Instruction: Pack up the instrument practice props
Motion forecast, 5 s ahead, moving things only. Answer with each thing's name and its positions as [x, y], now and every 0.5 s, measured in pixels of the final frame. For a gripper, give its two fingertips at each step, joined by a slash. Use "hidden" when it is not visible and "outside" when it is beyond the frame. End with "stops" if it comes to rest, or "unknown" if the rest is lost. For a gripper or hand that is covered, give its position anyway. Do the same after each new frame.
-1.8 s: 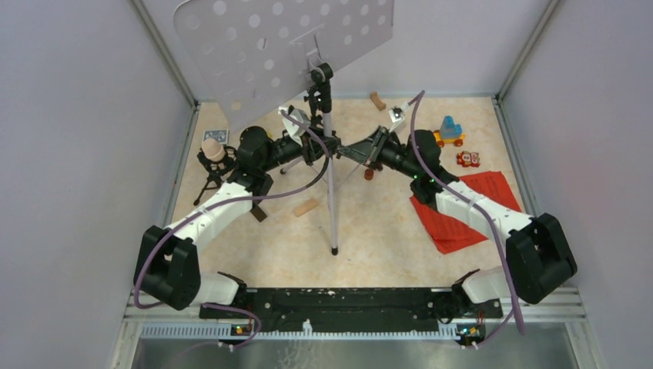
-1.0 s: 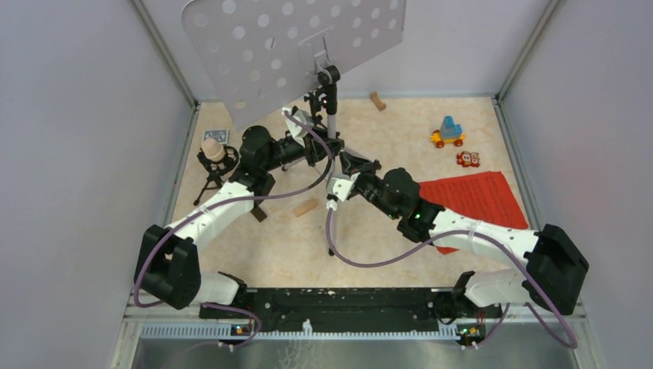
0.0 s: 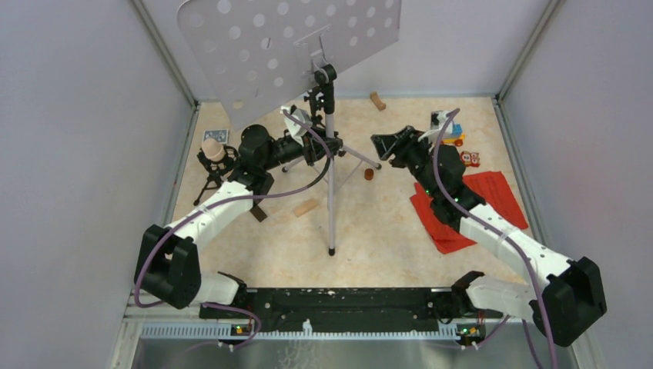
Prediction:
white perforated music stand: [304, 91] [304, 91] [303, 90] [302, 90] [302, 90] [302, 90] [302, 90] [302, 90] [307, 92] [321, 100] [328, 105]
robot's left gripper: [340, 136]/[342, 141] [340, 136]/[343, 141] [340, 136]/[343, 141] [338, 135]/[341, 140] [337, 132]/[342, 141] [325, 129]/[342, 154] [314, 139]/[333, 166] [298, 156]/[320, 175] [289, 154]/[314, 169] [301, 149]/[323, 168] [330, 164]/[341, 183]
robot's right gripper: [373, 136]/[385, 139] [349, 146]/[351, 152] [342, 152]/[342, 153] [340, 152]/[340, 152] [349, 149]/[354, 148] [362, 159]/[372, 157] [356, 173]/[366, 166] [324, 189]/[334, 179] [325, 182]/[326, 182] [344, 188]/[345, 188] [353, 192]/[353, 192]

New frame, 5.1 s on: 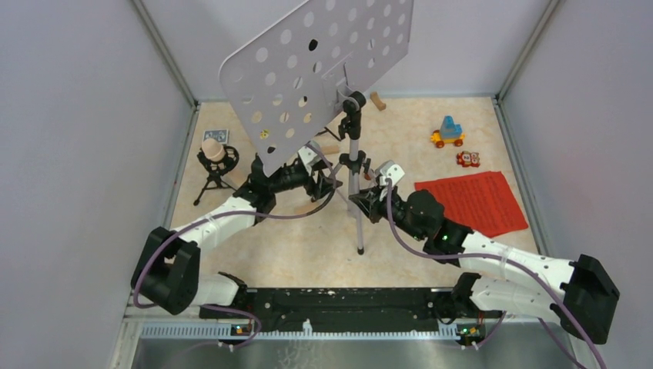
white perforated music stand: [329, 106] [332, 108] [335, 110] [338, 111] [344, 115] [349, 116] [349, 116] [350, 113] [362, 110] [379, 106] [383, 101]
robot's left gripper: [334, 165]/[343, 183] [341, 181]/[348, 196] [344, 186]/[347, 190] [347, 187]/[349, 192] [354, 194]/[358, 203] [357, 194]/[366, 214] [359, 195]/[370, 219] [356, 202]/[369, 224] [363, 201]/[377, 222] [377, 194]/[386, 205] [376, 194]/[386, 205]
robot's right gripper: [353, 193]/[354, 192] [356, 192]/[357, 191] [358, 192]/[364, 186] [353, 173]/[377, 157] [343, 168]/[368, 155] [346, 178]/[369, 165] [348, 178]/[372, 167] [348, 174]/[371, 165] [353, 174]/[374, 166] [367, 167]/[385, 165] [369, 165]/[387, 164]

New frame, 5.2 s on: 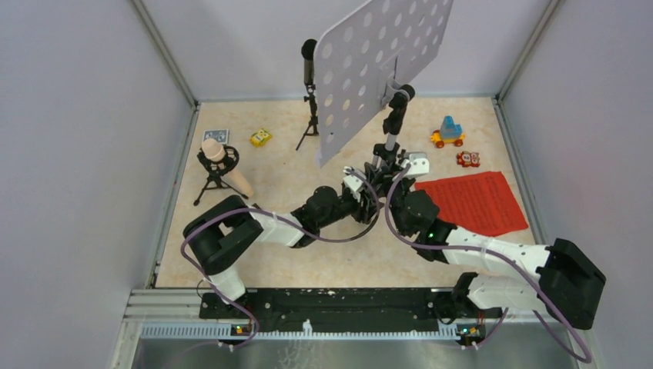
white perforated music stand: [384, 100] [379, 98] [404, 100] [435, 106] [446, 103] [435, 108] [429, 112] [420, 118] [414, 126] [412, 132] [411, 136]
robot's left gripper: [375, 195]/[384, 206] [366, 200]/[384, 219] [366, 204]/[385, 225] [371, 195]/[386, 211] [370, 207]/[380, 218] [376, 208]/[386, 218] [376, 207]/[386, 216] [375, 203]/[389, 218] [372, 195]/[388, 213] [356, 190]/[376, 207] [329, 168]/[353, 183]
robot's right gripper: [368, 163]/[385, 162] [366, 160]/[382, 159] [375, 161]/[390, 162] [378, 169]/[391, 171] [388, 167]/[400, 170] [395, 166]/[408, 171] [391, 164]/[404, 169] [389, 166]/[404, 170] [392, 159]/[411, 159] [396, 152]/[416, 151] [408, 167]/[433, 172]

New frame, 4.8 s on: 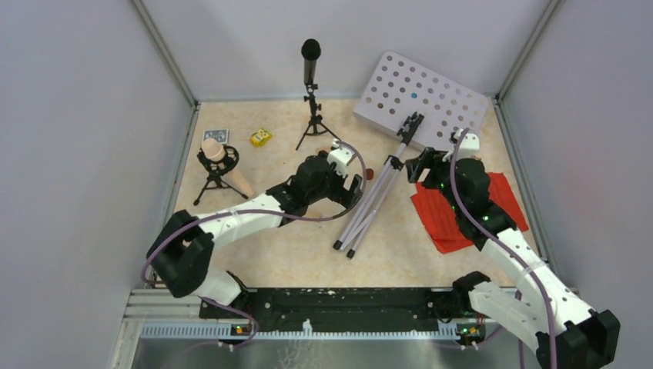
black microphone: [310, 62] [310, 62] [310, 62] [310, 62] [310, 62] [310, 78] [310, 99] [309, 120] [316, 131] [325, 139] [333, 146]
small black microphone tripod: [315, 119] [315, 119] [315, 119] [315, 119] [315, 119] [315, 134] [314, 154] [313, 173] [318, 183] [325, 189] [332, 194]
light wooden block: [308, 214] [308, 214] [308, 214] [308, 214] [308, 214] [308, 215] [309, 215] [309, 216] [316, 218] [324, 221] [332, 223]
robot's left gripper: [338, 175]/[360, 191] [295, 169]/[323, 177] [268, 171]/[299, 173] [258, 176]/[290, 178] [249, 185]/[281, 189] [246, 185]/[278, 189] [246, 186]/[279, 190] [258, 188]/[289, 194] [273, 187]/[302, 195] [281, 185]/[309, 194] [300, 188]/[323, 204]
robot's right gripper: [407, 161]/[429, 163] [404, 180]/[429, 184] [387, 183]/[410, 183] [341, 157]/[362, 151] [312, 122]/[331, 115] [298, 109]/[314, 100] [304, 110]/[311, 106] [299, 160]/[306, 154] [318, 177]/[326, 171] [322, 182]/[341, 165] [351, 192]/[370, 175]

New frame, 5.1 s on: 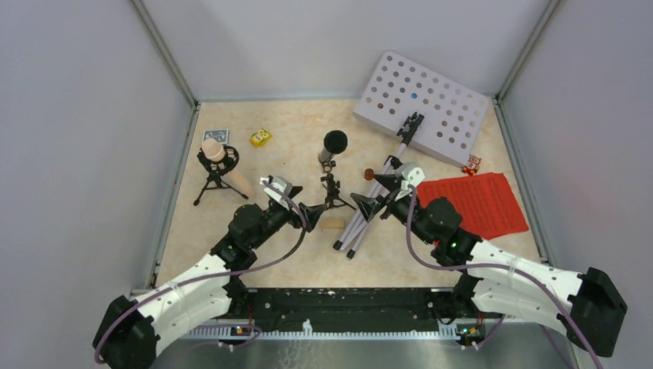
black microphone: [333, 146] [333, 146] [334, 147] [339, 150] [345, 154] [344, 151] [343, 146] [343, 146] [341, 147] stops
robot's left gripper: [303, 188]/[326, 204] [318, 186]/[339, 205] [326, 177]/[343, 196] [338, 177]/[345, 186] [343, 182]/[347, 187] [343, 182]/[347, 188] [342, 181]/[346, 187] [342, 181]/[346, 187] [344, 180]/[348, 186] [346, 177]/[350, 183] [347, 175]/[350, 181]
robot's right gripper: [353, 192]/[372, 176] [358, 196]/[377, 179] [357, 200]/[372, 185] [351, 193]/[363, 181] [336, 182]/[352, 166] [322, 164]/[338, 151] [321, 156]/[334, 144] [319, 145]/[328, 138] [322, 146]/[330, 139] [322, 145]/[330, 137] [321, 151]/[326, 141]

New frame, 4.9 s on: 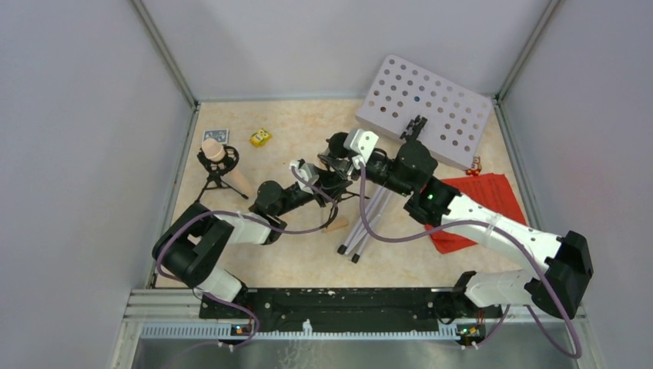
black microphone: [336, 149] [341, 142] [343, 138] [359, 130] [433, 107] [498, 85] [462, 137] [425, 191] [404, 229] stops
small black microphone tripod: [338, 191] [337, 190] [335, 187] [332, 186] [324, 187] [317, 189] [314, 189] [310, 190] [307, 191] [309, 189] [312, 184]
robot's left gripper: [347, 175]/[350, 181] [347, 174]/[350, 180] [346, 170]/[350, 176] [346, 168]/[349, 175] [340, 162]/[344, 168] [328, 173]/[332, 177] [327, 177]/[330, 181] [317, 174]/[322, 179] [317, 174]/[321, 179] [317, 172]/[321, 177] [328, 157]/[332, 162]
robot's right gripper: [320, 152]/[326, 141] [324, 148]/[329, 137] [325, 143]/[330, 132] [332, 144]/[335, 132] [335, 124]/[341, 114] [470, 70]/[477, 58] [383, 103]/[394, 100] [391, 201]/[401, 200] [400, 225]/[409, 226] [393, 223]/[405, 225] [393, 213]/[414, 216]

